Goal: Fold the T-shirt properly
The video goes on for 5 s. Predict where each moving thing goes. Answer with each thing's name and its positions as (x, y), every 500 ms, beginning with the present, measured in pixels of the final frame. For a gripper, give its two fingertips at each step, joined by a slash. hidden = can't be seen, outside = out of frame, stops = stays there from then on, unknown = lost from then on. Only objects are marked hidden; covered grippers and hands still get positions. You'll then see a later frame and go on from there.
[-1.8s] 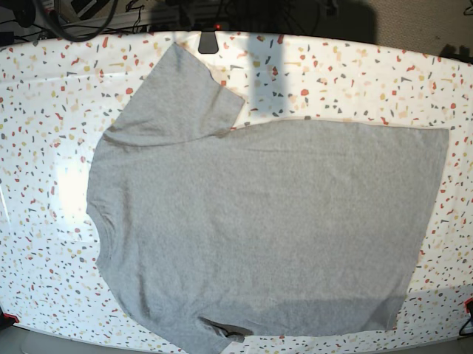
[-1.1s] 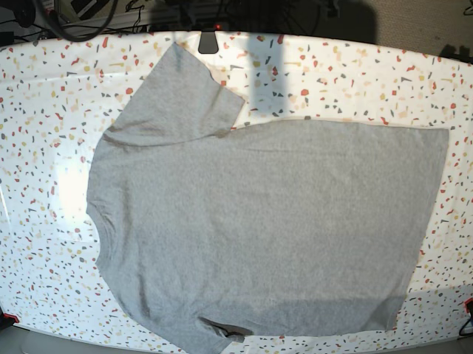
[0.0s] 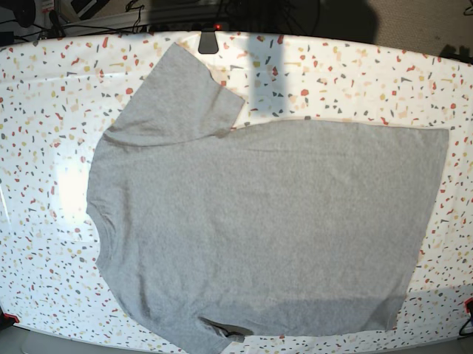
grey T-shirt: (253, 216) (253, 216) (253, 216) (253, 216) (253, 217) (253, 218) (253, 218) (253, 218) (252, 218) (251, 218) (251, 197)
robot's left gripper: outside (377, 10)/(360, 1) (401, 81)/(388, 65) (442, 135)/(433, 120) (429, 145)/(422, 131) (424, 132)/(424, 131) (424, 131)/(423, 130) (423, 131)/(423, 130) (422, 131)/(422, 131) (415, 132)/(415, 132) (411, 97)/(410, 97)
robot's right gripper: outside outside/(124, 2) (97, 57)/(86, 69) (95, 67)/(84, 79) (92, 62)/(80, 74) (91, 65)/(79, 78) (129, 69)/(119, 92) (143, 85)/(137, 107) (149, 93)/(147, 104) (144, 107)/(144, 108) (130, 75)/(129, 76)

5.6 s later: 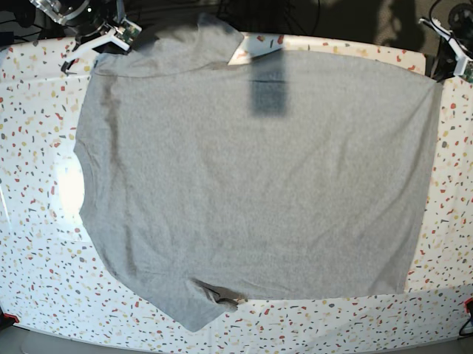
grey T-shirt: (250, 173) (249, 181) (250, 203) (250, 208) (251, 214) (251, 218) stops
robot's left gripper: (437, 77)/(436, 77) (450, 117)/(449, 116) (430, 143)/(430, 143) (433, 153)/(432, 152) (438, 170)/(437, 169) (448, 180)/(447, 180) (442, 184)/(442, 183) (424, 173)/(424, 173) (454, 186)/(443, 181) (444, 149)/(436, 138) (423, 133)/(416, 122)
robot's right gripper: (135, 47)/(135, 49) (133, 113)/(132, 114) (129, 155)/(128, 156) (146, 175)/(145, 176) (147, 187)/(146, 187) (134, 201)/(133, 202) (136, 195)/(135, 196) (129, 193)/(128, 194) (135, 202)/(126, 211) (141, 187)/(132, 196) (140, 180)/(130, 190)

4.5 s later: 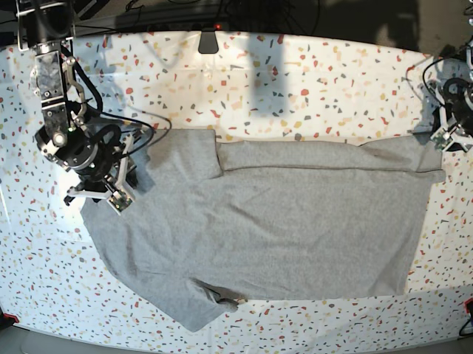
grey T-shirt: (250, 218) (250, 218) (254, 217) (256, 216) (256, 216) (256, 216) (250, 200) (252, 168) (253, 152) (256, 145) (257, 144)
robot's left gripper: (444, 149)/(436, 138) (423, 133)/(416, 122) (431, 130)/(431, 129) (432, 129)/(432, 128) (432, 129)/(432, 128) (432, 129)/(431, 129) (431, 118)/(431, 118) (453, 99)/(452, 99) (448, 76)/(447, 76) (465, 72)/(450, 58) outside
robot's right gripper: (141, 187)/(132, 196) (140, 180)/(130, 190) (139, 138)/(130, 150) (124, 123)/(116, 134) (136, 113)/(130, 125) (132, 117)/(131, 119) (118, 116)/(117, 117) (101, 77)/(101, 78) (106, 49)/(105, 50) (111, 37)/(101, 52) (127, 69)/(114, 83)

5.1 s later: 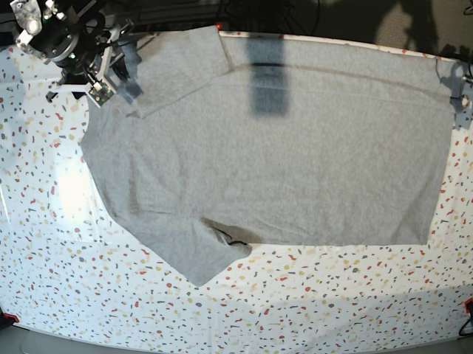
grey T-shirt: (257, 144) (257, 144) (257, 144) (257, 144) (257, 144) (257, 144) (257, 144) (257, 144) (257, 144) (258, 146) (263, 151)
robot's left gripper: outside outside/(457, 194) (471, 225)/(456, 226) (445, 222)/(429, 223) (432, 211)/(416, 210) (419, 213)/(418, 213) (420, 215)/(420, 215) (420, 215)/(420, 215) (420, 215)/(420, 215) (422, 219)/(421, 220) (432, 237)/(431, 237)
robot's right gripper: (132, 78)/(119, 92) (141, 173)/(126, 183) (154, 213)/(140, 219) (169, 207)/(156, 213) (168, 204)/(155, 211) (169, 205)/(156, 212) (163, 241)/(146, 248) (149, 226)/(131, 236) (149, 224)/(144, 226) (154, 231)/(153, 231) (146, 254)/(145, 254)

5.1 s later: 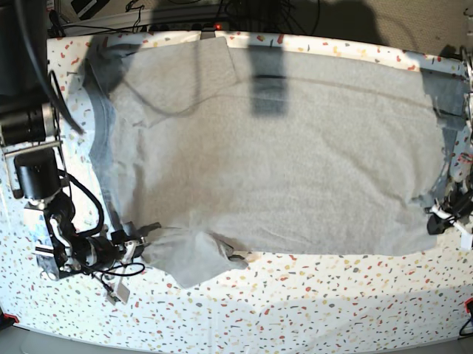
grey T-shirt: (265, 153) (267, 143) (266, 126) (265, 116) (265, 116) (265, 116) (265, 116) (265, 116) (265, 115) (266, 114) (267, 112)
robot's left gripper: (431, 231)/(430, 231) (438, 204)/(437, 204) (457, 180)/(456, 180) (451, 154)/(450, 154) (463, 154)/(447, 151) (454, 165)/(438, 165) (446, 165)/(430, 164) (446, 164)/(430, 164) stops
robot's right gripper: (149, 252)/(148, 253) (153, 214)/(152, 215) (128, 170)/(127, 171) (135, 142)/(134, 143) (145, 140)/(125, 154) (159, 206)/(139, 214) (170, 210)/(151, 218) (178, 204)/(161, 210) (168, 200)/(167, 201) (203, 166)/(202, 167) (224, 112)/(223, 114)

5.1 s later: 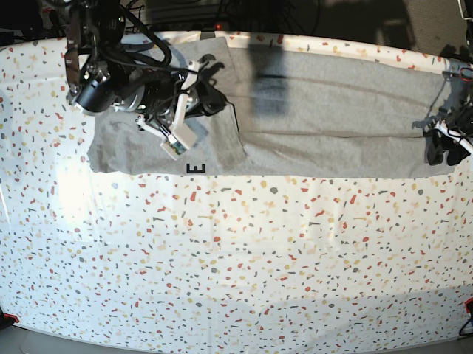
grey T-shirt: (268, 112) (268, 112) (268, 112) (268, 112) (268, 112) (268, 112) (268, 112) (271, 112) (302, 113) (298, 113) (290, 113)
robot's left gripper: (446, 162)/(430, 160) (446, 162)/(430, 160) (459, 162)/(443, 160) (467, 141)/(454, 142) (465, 124)/(455, 129) (448, 123)/(439, 129) (438, 127)/(429, 131) (442, 132)/(442, 132) outside (468, 145)/(467, 145) (371, 146)/(370, 146)
robot's right gripper: (226, 112)/(225, 114) (244, 101)/(231, 118) (210, 142)/(194, 158) (184, 146)/(167, 160) (185, 146)/(168, 160) (185, 146)/(168, 160) (185, 146)/(168, 160) (187, 145)/(170, 159) (241, 125)/(226, 142) (268, 114)/(254, 134) (251, 127)/(235, 145)

